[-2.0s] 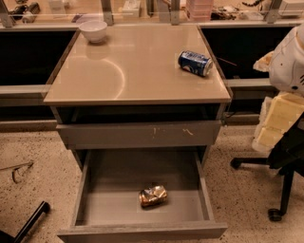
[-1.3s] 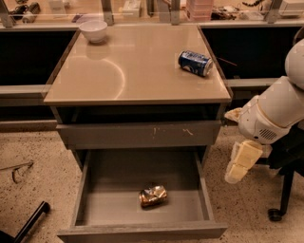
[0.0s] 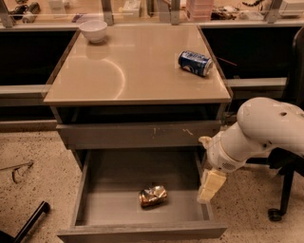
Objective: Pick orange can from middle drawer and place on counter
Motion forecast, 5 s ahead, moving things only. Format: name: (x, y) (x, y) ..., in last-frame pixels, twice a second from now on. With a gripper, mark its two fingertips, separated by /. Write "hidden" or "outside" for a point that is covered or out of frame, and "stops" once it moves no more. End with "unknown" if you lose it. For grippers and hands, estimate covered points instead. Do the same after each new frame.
robot gripper with yellow fingers: (202, 200)/(199, 140) (200, 200)/(197, 139) (188, 197)/(185, 140) (176, 195)/(174, 143) (169, 199)/(166, 149) (166, 204)/(164, 157) (166, 204)/(168, 160) (164, 203)/(167, 162) (164, 204)/(167, 164) (163, 206)/(166, 166) (162, 209)/(165, 168)

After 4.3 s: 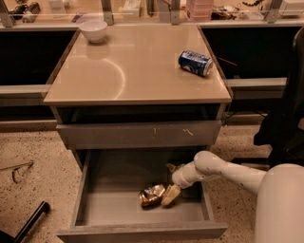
crushed orange can: (152, 195) (152, 195) (152, 195) (152, 195) (152, 196) (151, 195) (150, 192) (148, 192) (145, 191) (138, 183) (121, 170)
robot gripper with yellow fingers: (164, 204)/(167, 165) (163, 208)/(165, 168) (162, 210)/(164, 170) (157, 211)/(157, 170) (153, 209)/(153, 174) (151, 205)/(151, 179) (149, 201)/(151, 182) (148, 201)/(148, 183) (147, 200)/(146, 181) (140, 193)/(139, 172) (124, 181)/(123, 157)

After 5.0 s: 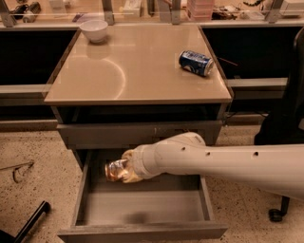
crushed orange can: (121, 170) (120, 166) (118, 146) (119, 116) (123, 98) (125, 84) (126, 62) (126, 63) (124, 68) (123, 67) (122, 66)
robot gripper with yellow fingers: (124, 181)/(123, 157) (123, 177)/(122, 152) (122, 158)/(121, 132) (123, 130)/(123, 101) (127, 112)/(128, 82) (129, 97)/(131, 68) (131, 75)/(133, 46) (130, 73)/(133, 49) (125, 78)/(130, 55) (123, 78)/(128, 55) (122, 77)/(128, 55)

